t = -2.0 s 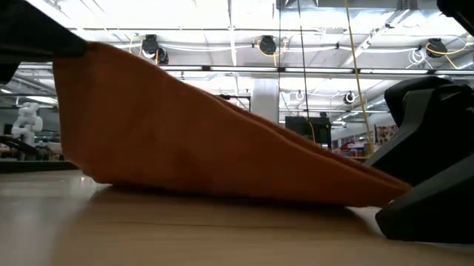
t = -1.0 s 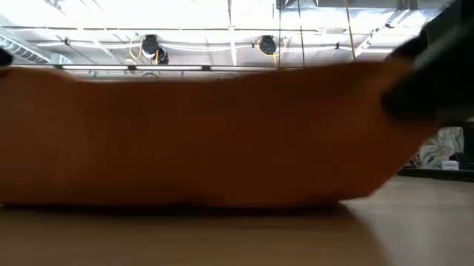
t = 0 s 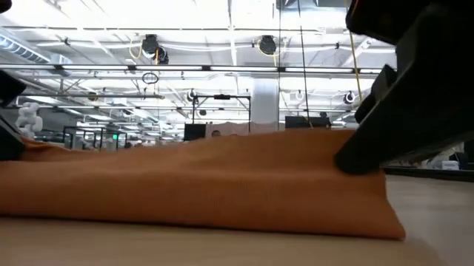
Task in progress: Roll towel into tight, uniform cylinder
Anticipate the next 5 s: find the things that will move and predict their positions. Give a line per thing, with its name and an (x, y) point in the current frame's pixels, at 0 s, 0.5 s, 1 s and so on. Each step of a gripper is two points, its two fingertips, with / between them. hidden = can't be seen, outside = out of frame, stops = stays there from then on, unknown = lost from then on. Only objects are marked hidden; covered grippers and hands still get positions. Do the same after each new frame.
orange towel: (196, 188) (194, 194) (194, 198) (190, 198) (181, 198) (181, 199) (181, 199) (181, 200) (181, 204) (189, 214) (203, 201)
robot's left gripper: (19, 149)/(16, 149) (45, 161)/(42, 161) (45, 162)/(42, 162) (45, 164)/(42, 164) (8, 190)/outside outside (0, 161)/outside (6, 214)/outside outside outside outside
robot's right gripper: (330, 189)/(330, 189) (325, 201)/(322, 202) (350, 134)/(328, 142) (318, 241)/(306, 216) (322, 261)/(314, 243) (325, 265)/(317, 249) outside/(320, 252) outside/(323, 259) (339, 264)/(329, 255) outside (382, 265)/(369, 261)

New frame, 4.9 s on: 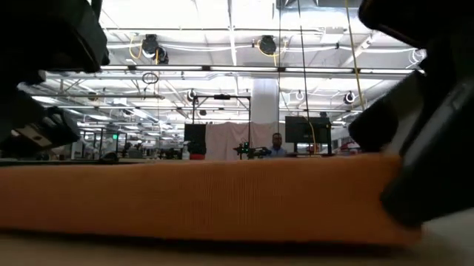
orange towel: (194, 199) (241, 205) (250, 191) (247, 190) (244, 188) (252, 186) (260, 192) (263, 194) (278, 199) stops
robot's left gripper: outside (80, 172)/(79, 171) (125, 157)/(124, 156) (130, 157)/(129, 155) (129, 156)/(128, 154) (112, 163)/(108, 160) (121, 111)/(67, 93) (121, 125)/(34, 152) (159, 190)/(128, 212) (149, 165)/(95, 206) (160, 196)/(132, 215)
robot's right gripper: (372, 248)/(363, 247) (435, 251)/(392, 233) (377, 161)/(344, 141) (376, 259)/(354, 217) outside/(363, 256) outside (394, 256)/(394, 256) (403, 240)/(403, 240) (414, 251)/(414, 251) stops

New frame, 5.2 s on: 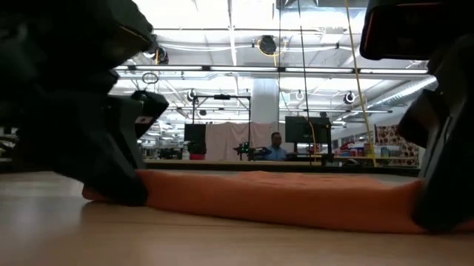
orange towel: (280, 200) (282, 200) (277, 192) (272, 189) (283, 194) (294, 199) (297, 199) (303, 200) stops
robot's left gripper: (142, 204)/(138, 206) (139, 188)/(137, 187) (161, 181)/(160, 179) (160, 182)/(159, 180) (163, 174)/(145, 165) (124, 94)/(60, 88) (130, 160)/(86, 179) (149, 158)/(120, 174) (160, 159)/(133, 176) (156, 150)/(105, 185) (164, 181)/(146, 197)
robot's right gripper: (417, 252)/(416, 252) (405, 144)/(382, 152) (367, 204)/(353, 195) (366, 257)/(363, 251) outside outside outside outside outside outside outside

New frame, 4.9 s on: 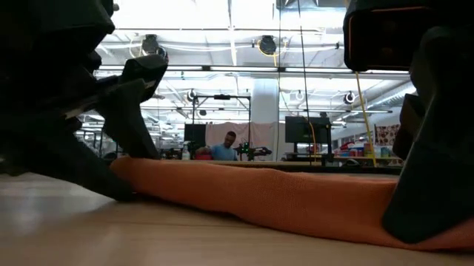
orange towel: (304, 202) (315, 205) (305, 185) (305, 186) (305, 186) (306, 188) (311, 193) (319, 196) (319, 192) (317, 184) (300, 159)
robot's left gripper: (164, 176)/(135, 200) (140, 197)/(138, 198) (142, 167)/(141, 166) (147, 204)/(146, 204) (158, 203)/(157, 202) (157, 204)/(157, 203) (164, 209)/(159, 203) (190, 144)/(166, 129) (198, 96)/(151, 105) (219, 179)/(192, 204) (165, 159)/(165, 160)
robot's right gripper: outside outside outside/(430, 208) outside/(442, 165) (441, 171)/(400, 150) outside/(420, 239) outside outside outside outside (384, 141)/(383, 141)

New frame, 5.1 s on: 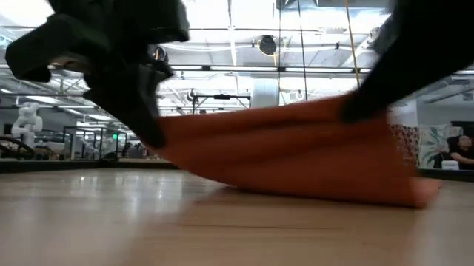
orange towel: (296, 154) (248, 138) (268, 163) (289, 188) (299, 187) (302, 192) (300, 201) (306, 198) (311, 195) (315, 194) (316, 196)
robot's left gripper: (156, 147)/(156, 147) (88, 112)/(87, 112) outside (53, 211)/(50, 211) (118, 204)/(117, 203) (120, 203)/(119, 203) (121, 203)/(120, 203) (181, 164)/(170, 154) (165, 163)/(145, 166) (149, 93)/(106, 99) (172, 128)/(96, 185)
robot's right gripper: (344, 138)/(344, 138) (334, 132)/(334, 133) outside outside outside (453, 150)/(399, 135) outside/(453, 219) outside outside outside outside

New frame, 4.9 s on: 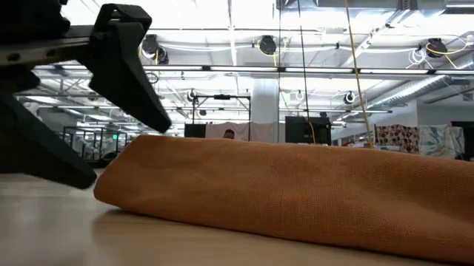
orange towel: (315, 194) (318, 201) (322, 202) (331, 199) (333, 195) (326, 199) (281, 183) (239, 176) (231, 176) (231, 177) (221, 177)
robot's left gripper: (166, 124)/(91, 175) (183, 168)/(117, 218) (177, 214)/(134, 231) (166, 206)/(162, 206) (176, 198)/(174, 197) (180, 196)/(178, 196) (173, 201)/(172, 201) (154, 186)/(154, 186) (152, 184)/(152, 184) (153, 183)/(153, 183) (142, 178)/(138, 182)
robot's right gripper: outside outside outside outside outside/(472, 199) outside (352, 244)/(353, 200) (334, 186)/(333, 166) (313, 178)/(315, 156) (297, 199)/(298, 179) (302, 224)/(301, 216)

